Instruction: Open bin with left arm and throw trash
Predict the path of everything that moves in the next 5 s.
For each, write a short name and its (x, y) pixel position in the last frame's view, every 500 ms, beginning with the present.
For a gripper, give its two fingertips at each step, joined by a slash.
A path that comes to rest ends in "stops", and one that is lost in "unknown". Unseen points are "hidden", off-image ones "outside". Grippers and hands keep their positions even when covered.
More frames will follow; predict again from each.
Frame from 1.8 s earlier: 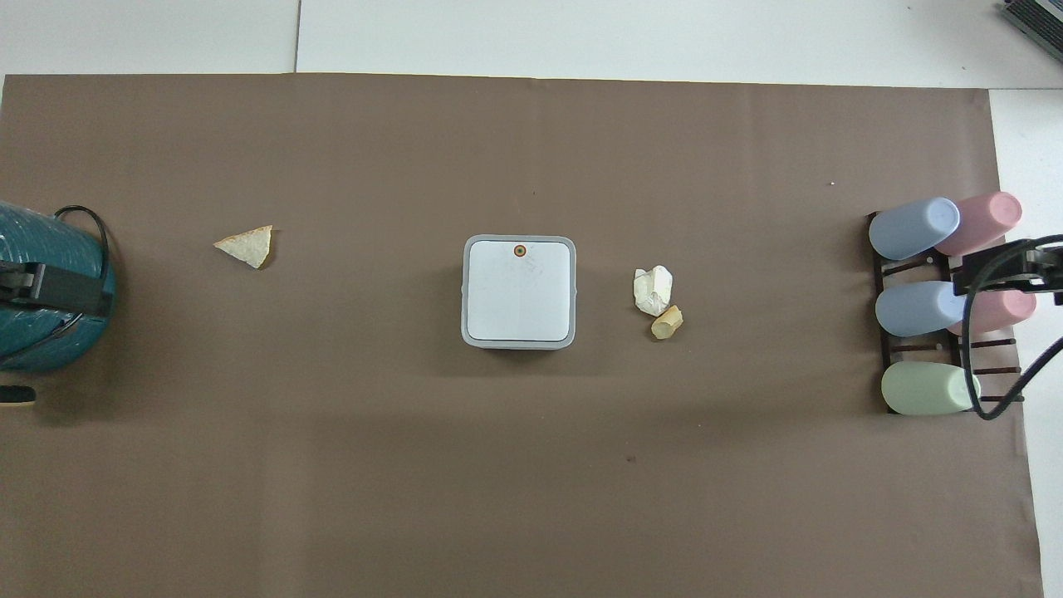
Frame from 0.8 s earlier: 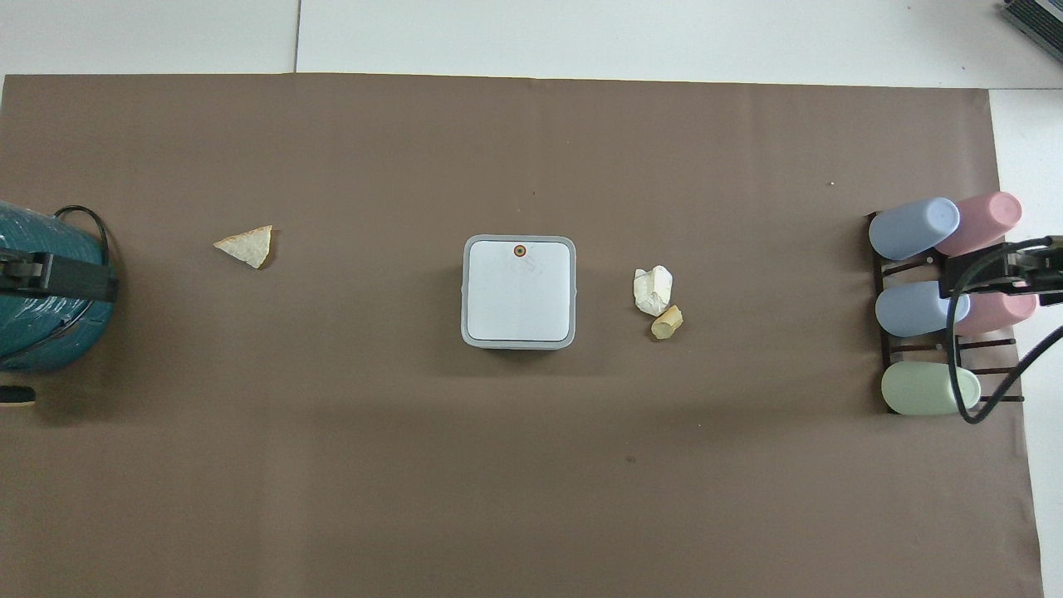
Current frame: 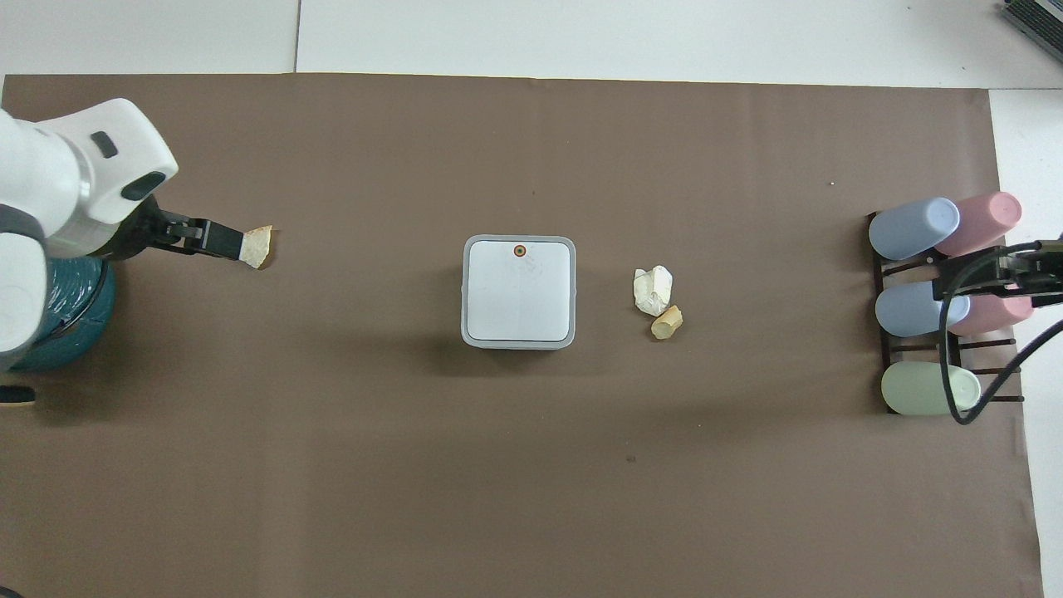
white bin lid: (518, 291) (518, 291) (518, 291) (518, 291) (518, 291) (518, 294) (518, 309) (518, 324) stops
white crumpled scrap: (653, 289) (653, 289) (653, 289) (653, 289) (653, 289) (665, 288) (692, 264) (639, 244) (539, 266) (512, 288) (505, 294)
robot's left gripper: (228, 247)/(147, 234) (382, 260)/(340, 253) (460, 250)/(459, 250) (494, 238)/(493, 238) (515, 239)/(515, 239) (514, 256)/(513, 256) (446, 275)/(445, 275) (374, 242)/(373, 242) (323, 226)/(298, 227) (302, 233)/(243, 246) (289, 256)/(237, 273)
robot's right gripper: (1033, 295)/(940, 289) (905, 269)/(826, 264) (751, 258)/(689, 254) (695, 269)/(641, 268) (683, 277)/(632, 276) (658, 284)/(648, 283) (716, 244)/(713, 243) (642, 213)/(638, 212) (540, 245)/(537, 244) (541, 262)/(519, 253) (568, 256)/(508, 230)

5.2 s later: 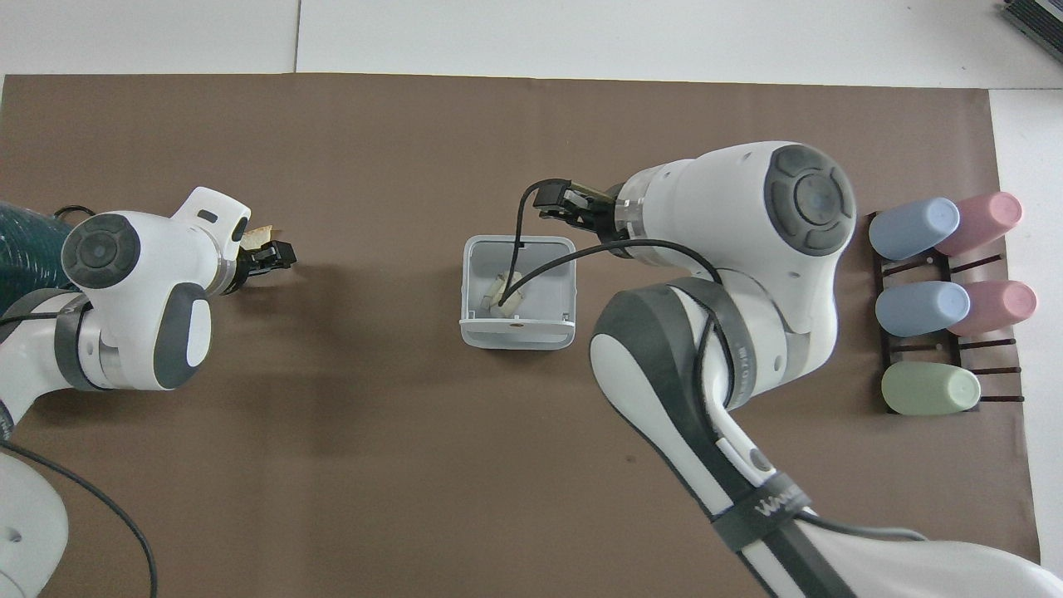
beige wedge-shaped scrap: (247, 248) (247, 244) (246, 231) (240, 209) (326, 223) hidden (530, 259) hidden (523, 306) stops
small tan cork-shaped scrap: hidden (666, 322) (666, 322) (666, 322) (670, 319) (673, 315) (676, 301) hidden (656, 226) (530, 249) (520, 270)
robot's left gripper: (282, 259)/(231, 277) (271, 255)/(243, 266) (253, 253)/(249, 255) (240, 230)/(237, 231) (333, 251)/(330, 251) (460, 265)/(457, 266) (538, 286)/(528, 289) (555, 273)/(492, 296) (394, 268)/(318, 277) (251, 248)/(170, 245) (144, 220)/(48, 212)
robot's right gripper: (604, 241)/(543, 212) (732, 273)/(668, 272) (717, 307)/(662, 317) (696, 307)/(643, 319) (689, 316)/(643, 326) (680, 321)/(653, 326) (675, 305)/(669, 305) (726, 252)/(722, 251) (646, 223)/(642, 220) (529, 246)/(525, 242) (520, 269)/(505, 256)

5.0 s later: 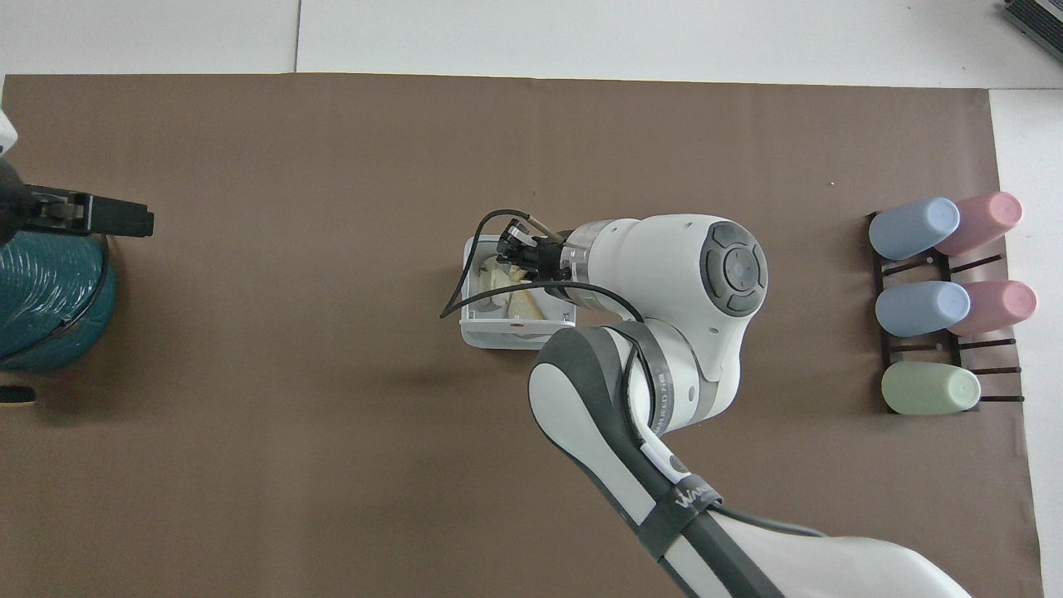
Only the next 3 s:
small tan cork-shaped scrap: (520, 271) hidden (551, 296) stops
robot's left gripper: (141, 221)/(45, 213) (77, 261)/outside (35, 306)/outside (44, 295)/outside stops
robot's right gripper: (520, 270)/(504, 257) (539, 283)/(490, 244) (548, 270)/(498, 230) (718, 197)/(651, 174) (923, 232)/(846, 217) (1035, 266)/(946, 254) (1045, 275)/(953, 266)

